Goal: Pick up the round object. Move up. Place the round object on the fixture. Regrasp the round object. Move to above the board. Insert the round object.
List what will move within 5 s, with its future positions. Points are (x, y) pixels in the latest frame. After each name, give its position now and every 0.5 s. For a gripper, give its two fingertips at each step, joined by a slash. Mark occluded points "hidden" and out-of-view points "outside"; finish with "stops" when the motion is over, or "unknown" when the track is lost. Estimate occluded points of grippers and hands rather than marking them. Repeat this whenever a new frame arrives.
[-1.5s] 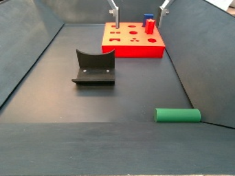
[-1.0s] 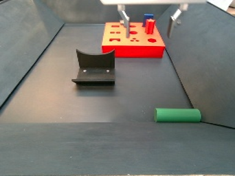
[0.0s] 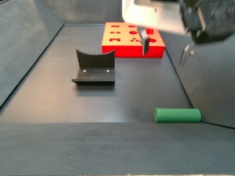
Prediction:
green cylinder: (178, 115) (178, 115) (178, 115) (178, 115) (178, 115) (177, 114) (177, 112) (176, 109) (175, 104) (172, 102) (171, 99)
gripper: (147, 53)/(179, 62) (145, 71)/(171, 85) (145, 78)/(162, 96) (156, 88)/(174, 110) (161, 94)/(174, 118) (159, 93)/(167, 117) (156, 94)/(159, 117) (166, 96)/(169, 120) (167, 101)/(168, 112) (164, 100)/(165, 111) (163, 98)/(164, 109)

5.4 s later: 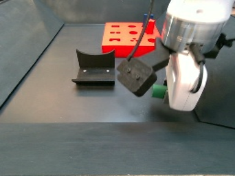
green cylinder: (174, 93) (178, 83) (183, 70) (190, 53) (185, 38) (152, 32) (131, 31) (111, 23) (103, 20) (94, 18) (94, 30)
gripper: (166, 91)/(167, 102) (168, 81)/(170, 91) (172, 70)/(174, 80) (178, 52)/(181, 62) (169, 39)/(173, 47) (143, 35)/(150, 42) (122, 33)/(132, 39) (104, 27)/(116, 32) (91, 22)/(106, 26) (85, 22)/(100, 23) (87, 25)/(102, 24)

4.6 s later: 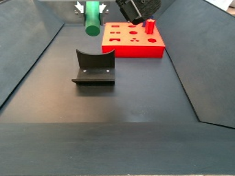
green cylinder: (93, 18) (94, 33) (95, 48) hidden hidden (95, 62) stops
gripper: (85, 23)/(100, 22) (88, 30)/(103, 29) (90, 52)/(103, 51) (89, 68)/(101, 68) (80, 67)/(107, 67) (76, 51)/(106, 51) (74, 31)/(105, 30) (77, 6)/(107, 4) stops

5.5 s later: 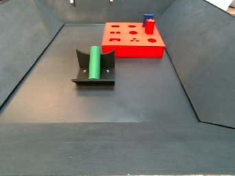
green cylinder: (95, 62) (95, 62) (95, 62) (95, 62) (95, 62) (96, 62) (95, 45) (92, 23) (90, 10) hidden hidden
gripper: (76, 5)/(109, 4) (76, 5)/(109, 3) (82, 29)/(112, 26) (84, 49)/(111, 46) (83, 60)/(110, 58) (89, 59)/(105, 58) (89, 44)/(102, 43) (86, 18)/(100, 19) outside outside outside

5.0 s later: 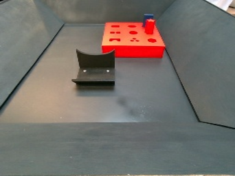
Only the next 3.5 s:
green cylinder: hidden hidden hidden hidden (132, 12) (133, 15) (135, 19) (134, 20)
gripper: outside outside outside outside outside (128, 11)/(138, 11) (131, 15)/(140, 16) (128, 19)/(137, 20)

